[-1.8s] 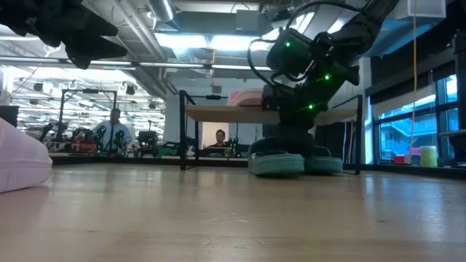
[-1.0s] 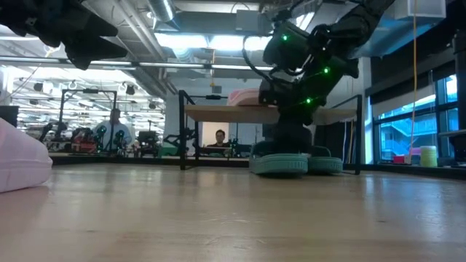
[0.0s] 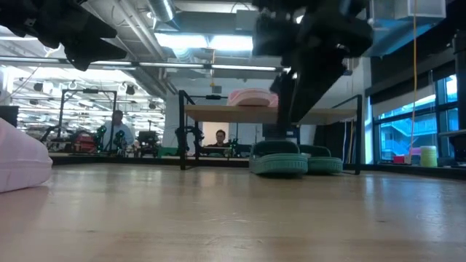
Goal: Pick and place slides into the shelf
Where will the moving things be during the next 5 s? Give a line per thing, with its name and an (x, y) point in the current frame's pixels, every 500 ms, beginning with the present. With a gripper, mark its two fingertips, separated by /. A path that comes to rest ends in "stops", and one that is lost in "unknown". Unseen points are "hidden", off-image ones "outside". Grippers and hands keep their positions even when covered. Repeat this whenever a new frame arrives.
robot's left gripper: (125, 52)/(116, 34) (123, 53)/(112, 35) (123, 54)/(112, 34) (123, 54)/(112, 34) (123, 54)/(112, 34) (123, 54)/(112, 34) (122, 49)/(107, 31) (99, 1)/outside (76, 1)/outside outside outside
robot's right gripper: (293, 121)/(280, 130) (292, 154)/(284, 158) (287, 160)/(279, 162) (278, 157)/(272, 159) (271, 158)/(270, 157) (270, 144)/(267, 147) (221, 75)/(214, 81) (219, 65)/(211, 74) (233, 98)/(229, 101) stops

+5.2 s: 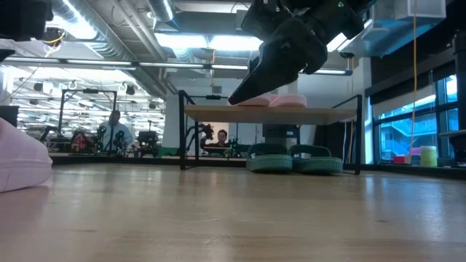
pink slide sandal: (17, 158) (25, 146) (75, 80) (201, 106) (217, 151) (224, 154) (226, 156) (230, 159) stops
robot's left gripper: outside (1, 135)/outside (116, 99)/(116, 99) (207, 110)/(207, 110) (215, 142)/(215, 142) (227, 145)/(227, 145) (228, 144)/(229, 147) (229, 146)/(233, 152) (228, 140)/(233, 149) (227, 103)/(230, 105) (186, 36)/(184, 26)
robot's right gripper: (235, 100)/(230, 103) (247, 106)/(241, 109) (300, 61)/(290, 71) (326, 57)/(315, 65) (329, 57)/(318, 65) (329, 56)/(318, 65) (329, 56)/(319, 65) (329, 56)/(319, 66) (329, 56)/(319, 66) (326, 54)/(316, 65) (293, 55)/(288, 67)

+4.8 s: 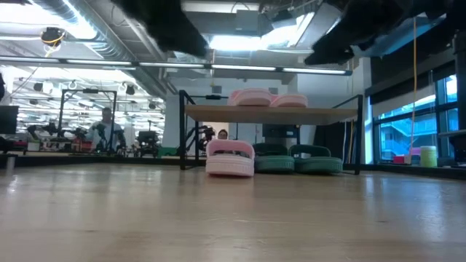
robot's left gripper: (207, 54)/(208, 48) (166, 37)/(161, 27) (156, 48)/(150, 37) (155, 51)/(149, 41) (155, 51)/(149, 41) (155, 53)/(149, 43) (157, 43)/(152, 30) (150, 17)/(142, 1) (151, 16)/outside (150, 19)/(142, 4) (149, 20)/(141, 4)
robot's right gripper: (314, 51)/(306, 63) (254, 73)/(254, 84) (221, 125)/(225, 139) (222, 160)/(227, 169) (220, 160)/(228, 164) (217, 153)/(221, 159) (203, 129)/(205, 136) (214, 92)/(213, 101) (248, 41)/(244, 57) (301, 58)/(311, 60) (330, 79)/(347, 76)

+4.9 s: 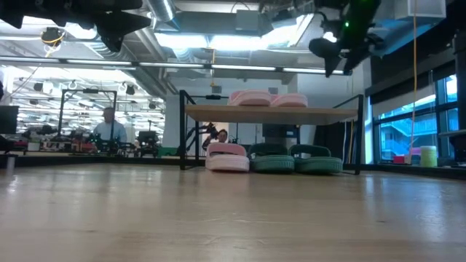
wooden shelf with black metal frame: (270, 125) (268, 125) (267, 125) (254, 125) stops
robot's left gripper: (149, 20)/(141, 4) (149, 20)/(141, 4) (148, 26)/(140, 11) (148, 27)/(140, 12) (148, 29)/(139, 14) (148, 29)/(140, 14) outside outside outside outside outside
robot's right gripper: (326, 76)/(341, 73) (337, 94)/(354, 92) (339, 109)/(356, 105) (318, 107)/(334, 107) (316, 92)/(332, 94) (307, 56)/(319, 61) (279, 9)/(276, 27) (284, 9)/(279, 30) (282, 14)/(278, 34) stops

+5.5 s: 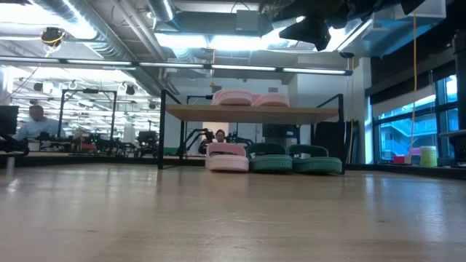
pink slide sandal: hidden hidden hidden (100, 133) (165, 142) (174, 144) (174, 146) (173, 149) (176, 155) (183, 159) (175, 158)
robot's left gripper: outside outside (2, 111)/(2, 112) (143, 131)/(143, 131) (183, 133)/(183, 133) (187, 140)/(187, 140) (181, 141)/(181, 141) (179, 144)/(180, 146) (178, 144)/(180, 149) (171, 150)/(174, 158) (181, 121)/(183, 129)
robot's right gripper: (282, 15)/(278, 34) (284, 22)/(281, 40) (283, 20)/(280, 39) (298, 28)/(293, 43) (317, 21)/(310, 36) (319, 26)/(312, 41) stops

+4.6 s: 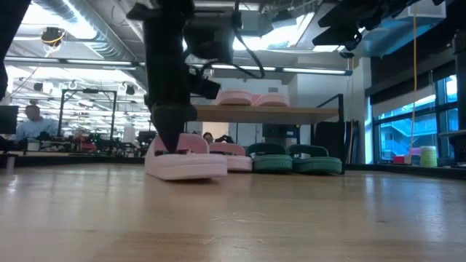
pink slide sandal: (184, 159) (173, 158) (173, 158) (173, 158) (173, 158) (175, 158) (182, 156) stops
robot's left gripper: (171, 145)/(174, 153) (180, 118)/(182, 126) (177, 59)/(181, 60) (150, 31)/(135, 9) (131, 128)/(109, 115) (152, 180)/(143, 177) (176, 173)/(177, 171) (187, 169)/(190, 169) (187, 168)/(193, 168) (195, 163)/(199, 162) (197, 64)/(192, 52)
robot's right gripper: (319, 26)/(313, 43) (319, 26)/(313, 43) (319, 30)/(313, 47) (302, 32)/(295, 50) (298, 36)/(292, 56) (297, 35)/(292, 55) (297, 35)/(292, 55) (298, 37)/(292, 55) (298, 37)/(292, 55) (298, 37)/(291, 54) (290, 39)/(287, 52)

